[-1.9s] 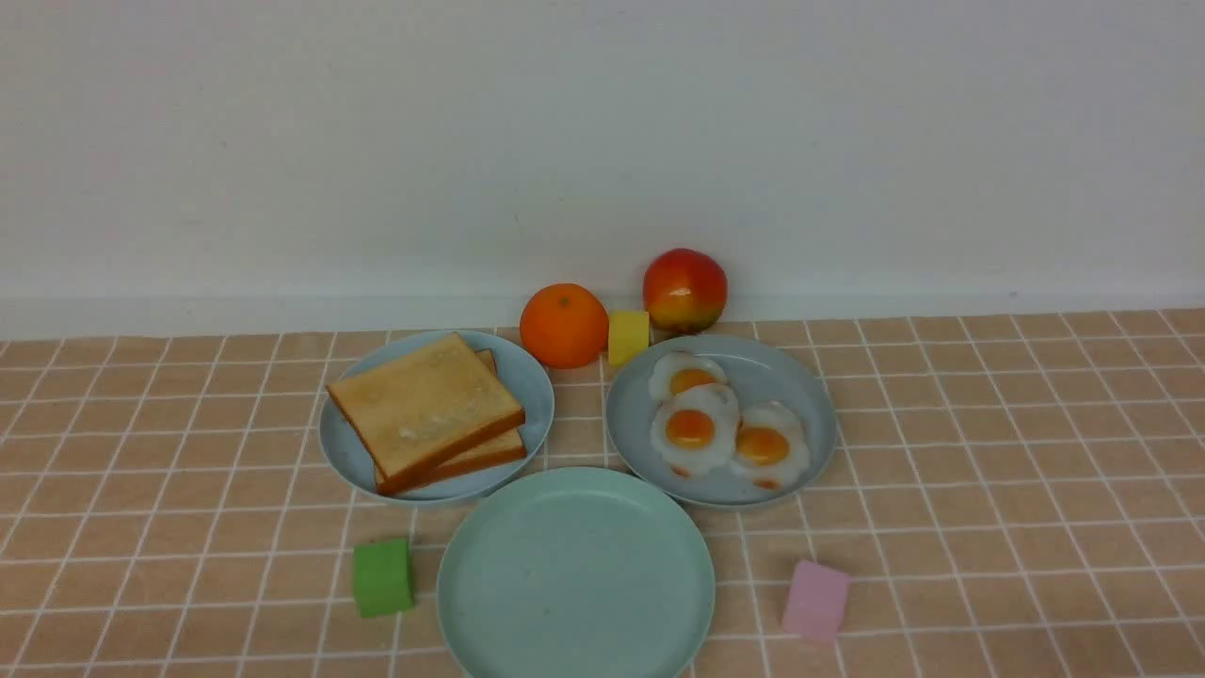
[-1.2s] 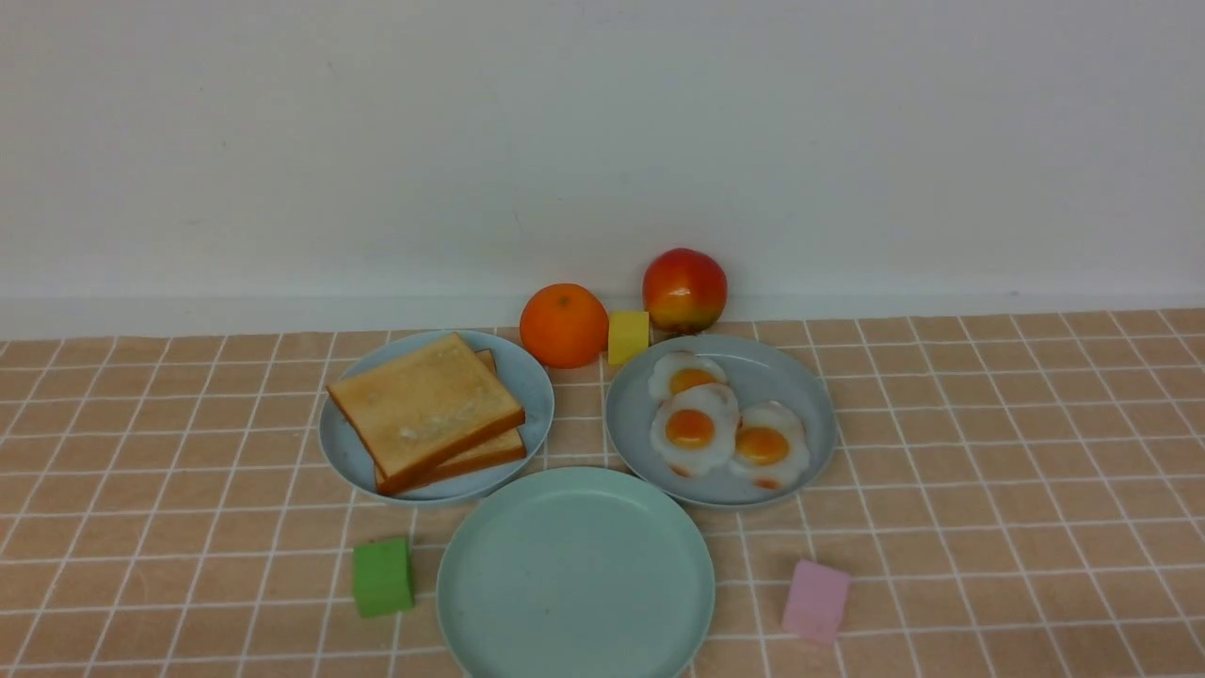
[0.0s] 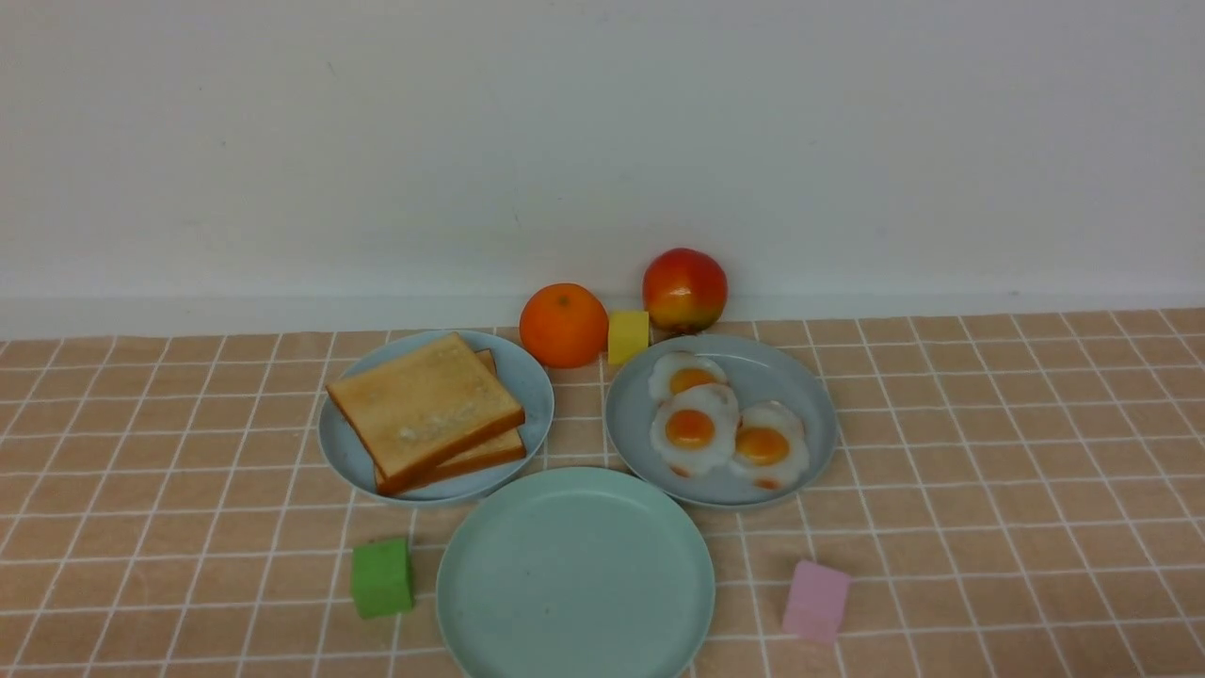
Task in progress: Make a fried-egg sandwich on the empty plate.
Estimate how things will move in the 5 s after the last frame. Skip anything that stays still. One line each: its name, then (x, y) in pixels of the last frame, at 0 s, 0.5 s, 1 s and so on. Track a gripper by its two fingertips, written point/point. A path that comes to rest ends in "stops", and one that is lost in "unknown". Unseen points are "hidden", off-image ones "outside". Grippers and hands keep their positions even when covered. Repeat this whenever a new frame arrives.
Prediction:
slice of toast: (425, 409) (425, 409) (425, 409) (425, 409) (425, 409) (425, 409) (426, 376) (427, 336) (453, 347) (580, 567) (577, 575)
robot's left gripper: outside outside outside outside (151, 446)/(187, 416) (302, 428)/(336, 405) (351, 450)/(388, 421) (371, 428)/(374, 426) (397, 331)/(401, 329) (509, 562)/(514, 561) (475, 551)/(523, 540)
robot's right gripper: outside outside outside outside (1171, 456)/outside (1017, 526)/(1044, 518) (1011, 537)/(1037, 528) (1009, 563)/(1033, 552) (1009, 563)/(1033, 553) (1009, 563)/(1033, 553) (1004, 549)/(1028, 539)

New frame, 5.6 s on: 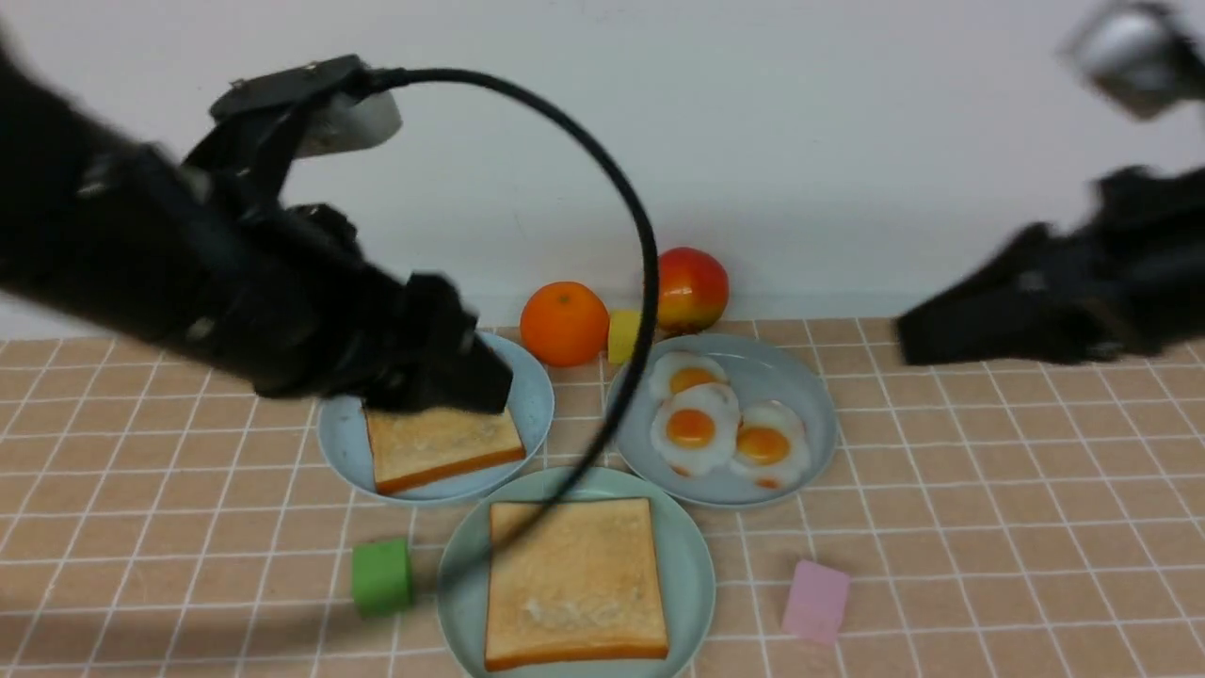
fried egg: (695, 429) (695, 429) (695, 429) (691, 431) (683, 427) (661, 429) (595, 532) (569, 573) stops
robot's left gripper: (424, 381)/(502, 389) (459, 536)/(459, 536) (461, 537)/(461, 537) (456, 538)/(456, 538) (445, 541)/(445, 541) (351, 614)/(352, 615) (345, 621)/(350, 623) (394, 431)/(402, 433) (397, 416)/(430, 403) (369, 451)/(414, 433) (381, 444)/(400, 437)
robot's right gripper: (907, 343)/(933, 343) (768, 364)/(811, 372) (726, 384)/(767, 402) (700, 403)/(738, 422) (726, 406)/(736, 411) (662, 419)/(672, 421) (581, 522)/(592, 522) (620, 469)/(680, 449) (816, 329)/(871, 300) (1055, 546)/(1055, 546) (1082, 561)/(1082, 561)

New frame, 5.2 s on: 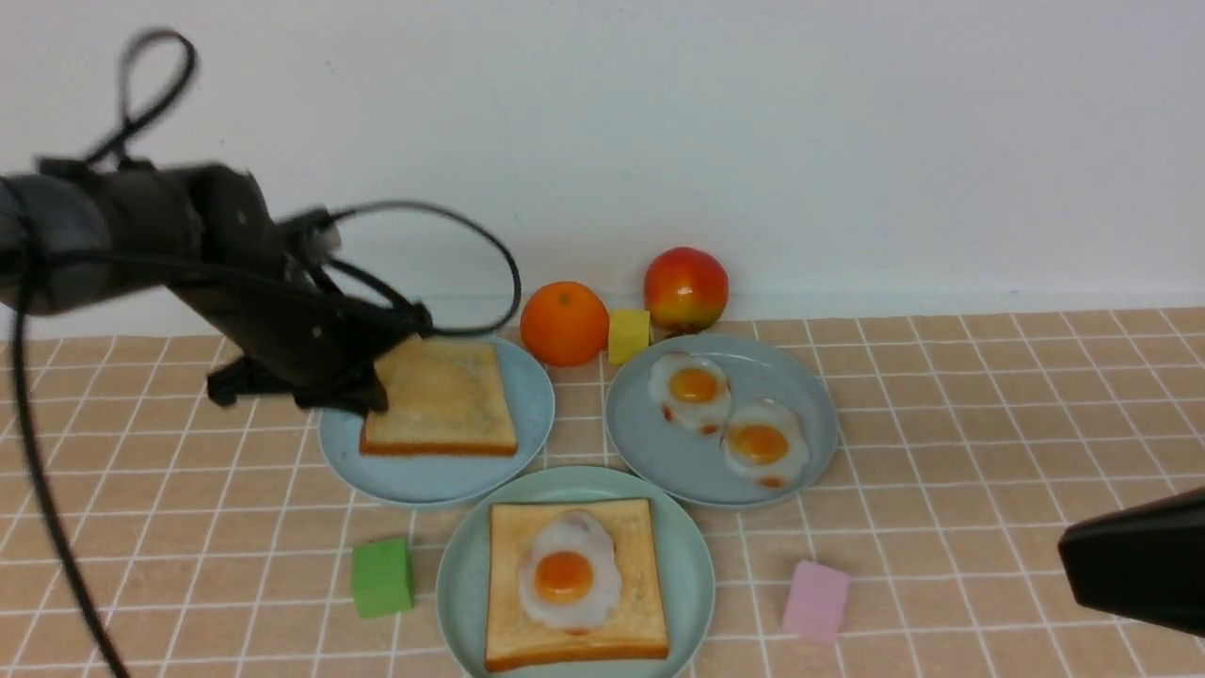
slice of toast: (439, 397) (535, 456) (555, 514) (555, 535) (562, 548) (572, 557) stops
robot's left gripper: (374, 399)/(378, 398) (457, 448)/(460, 448) (484, 519)/(488, 519) (484, 537)/(488, 536) (484, 545)/(487, 545) (501, 570)/(509, 568) (477, 568)/(532, 556) (491, 467)/(521, 465) outside (68, 665)/(68, 665) outside
robot's right gripper: (1077, 562)/(1077, 561) (1071, 548)/(1073, 546) (1066, 528)/(1069, 524) (1060, 505)/(1064, 499) (1057, 502)/(1063, 494) (1053, 513)/(1062, 502) (1055, 516)/(1066, 502) (1173, 621)/(1188, 605) outside outside outside

